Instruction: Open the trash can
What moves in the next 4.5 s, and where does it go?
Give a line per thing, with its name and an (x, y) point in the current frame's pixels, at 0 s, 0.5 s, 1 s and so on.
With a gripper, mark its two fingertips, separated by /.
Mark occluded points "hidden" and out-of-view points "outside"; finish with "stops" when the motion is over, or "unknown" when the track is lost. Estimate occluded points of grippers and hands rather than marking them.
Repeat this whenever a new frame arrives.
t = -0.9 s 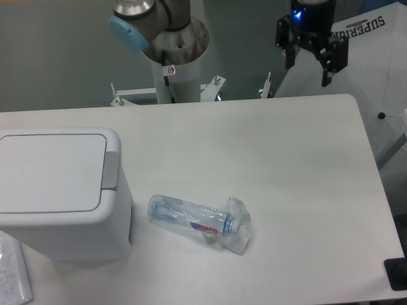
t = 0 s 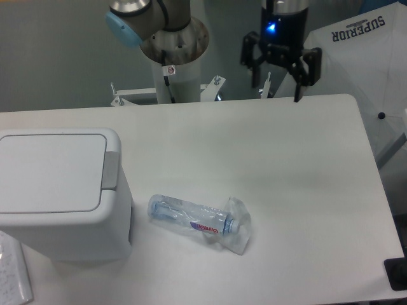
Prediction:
white trash can lid: (50, 173) (50, 173) (50, 173) (50, 173) (50, 173) (50, 173) (50, 173) (35, 164) (20, 156) (3, 146)
gripper: (299, 98)/(259, 86) (270, 112)/(222, 107) (240, 131)/(192, 130) (206, 156)/(160, 157) (179, 165)/(132, 164) (171, 169)/(124, 167) (162, 171)/(114, 169) (160, 174)/(113, 172) (161, 176)/(113, 174) (161, 178)/(114, 175)

